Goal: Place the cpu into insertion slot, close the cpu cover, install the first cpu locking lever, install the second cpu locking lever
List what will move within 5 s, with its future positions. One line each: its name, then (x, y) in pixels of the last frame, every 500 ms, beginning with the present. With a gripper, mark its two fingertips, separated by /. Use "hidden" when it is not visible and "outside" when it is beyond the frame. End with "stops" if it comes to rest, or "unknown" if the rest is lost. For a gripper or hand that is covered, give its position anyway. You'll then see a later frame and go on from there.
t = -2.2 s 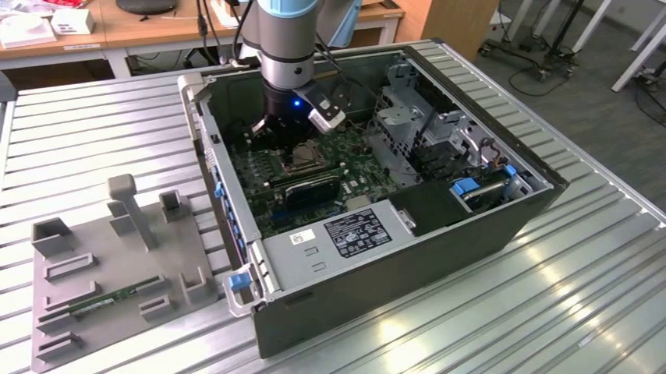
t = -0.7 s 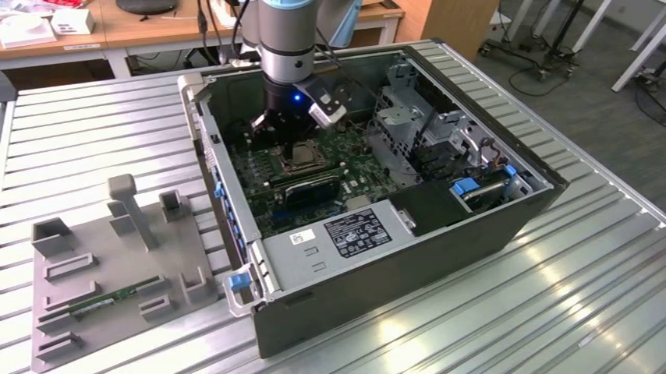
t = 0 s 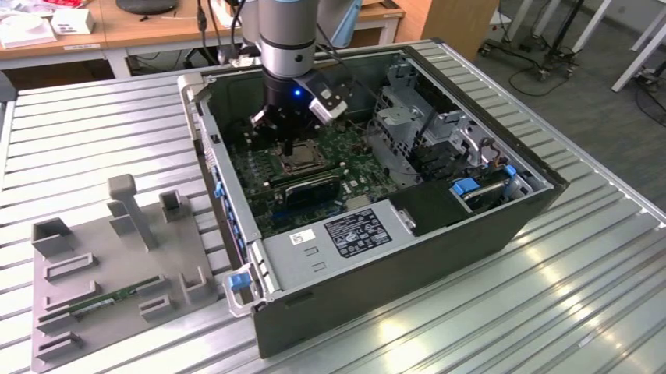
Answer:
gripper: (288, 156)/(288, 156) (289, 154)/(288, 154) (290, 154)/(289, 154) (294, 152)/(294, 152) (299, 151)/(299, 151) (303, 150)/(302, 150) (303, 150)/(303, 150) (303, 150)/(303, 150) (302, 150)/(302, 150) (299, 151)/(299, 151) (293, 153)/(293, 153)

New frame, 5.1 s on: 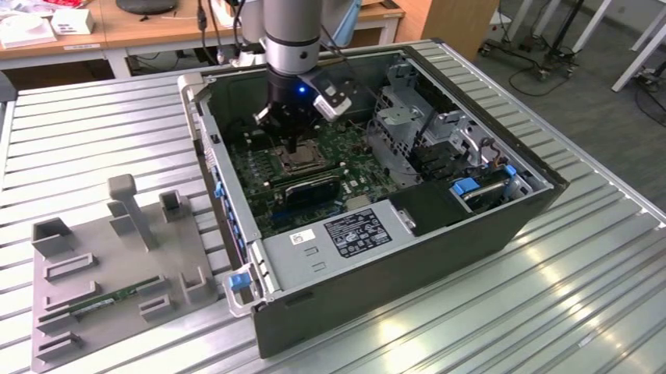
gripper: (292, 153)/(292, 153) (287, 155)/(287, 155) (283, 156)/(282, 156) (282, 156)/(282, 156) (282, 154)/(282, 154) (282, 151)/(282, 152) (281, 151)/(281, 151) (277, 152)/(277, 152) (274, 153)/(273, 153) (268, 152)/(268, 152) (266, 150)/(266, 150)

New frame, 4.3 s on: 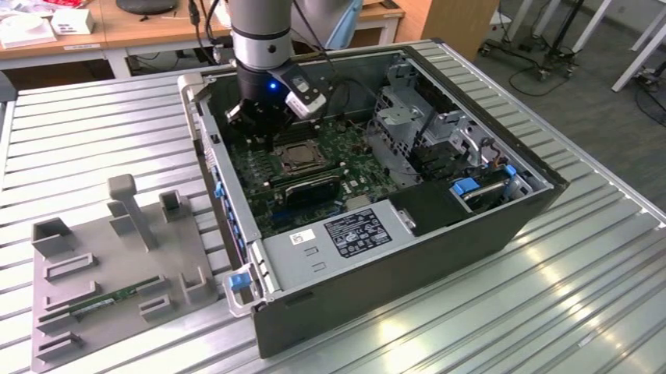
gripper: (270, 153)/(270, 153) (266, 150)/(266, 150) (266, 148)/(266, 148) (266, 146)/(266, 146) (265, 144)/(265, 144) (263, 141)/(263, 141) (262, 138)/(262, 138) stops

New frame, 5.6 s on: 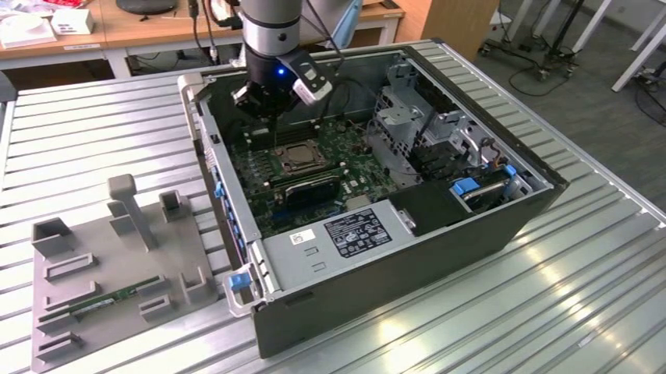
metal cpu locking lever: (276, 134) (284, 135) stops
gripper: (273, 131)/(272, 131) (281, 129)/(281, 129) (282, 129)/(282, 129) (282, 130)/(282, 130) (283, 131)/(283, 131) (283, 132)/(283, 132) stops

